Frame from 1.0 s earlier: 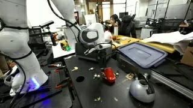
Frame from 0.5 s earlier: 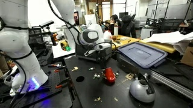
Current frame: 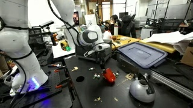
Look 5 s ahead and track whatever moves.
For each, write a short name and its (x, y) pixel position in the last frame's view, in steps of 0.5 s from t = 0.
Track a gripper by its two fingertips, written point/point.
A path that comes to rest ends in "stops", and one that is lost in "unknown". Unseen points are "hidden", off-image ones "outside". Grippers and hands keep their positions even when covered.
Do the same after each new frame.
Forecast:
red plastic cup: (109, 75) (108, 75) (106, 72) (109, 69) (115, 67) (120, 68) (124, 70) (124, 72) (123, 73) (121, 73) (121, 73)
gripper: (105, 73)/(105, 73) (105, 73)/(105, 73) (102, 69)/(102, 69) (105, 65)/(105, 64) (111, 64)/(111, 64) (116, 65)/(116, 65) (120, 67)/(121, 67) (120, 68)/(120, 68) (118, 69)/(120, 69) (115, 69)/(123, 67) (111, 62)/(122, 59)

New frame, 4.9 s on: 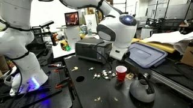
gripper: (112, 64)/(123, 60) (105, 57)/(115, 53) (98, 55)/(107, 50) (90, 53)/(99, 49) (84, 50)/(91, 46) (82, 47)/(88, 43) (80, 46)/(84, 43) (80, 45)/(83, 43) (81, 46)/(83, 43) (86, 44)/(86, 42) (91, 39)/(88, 38)

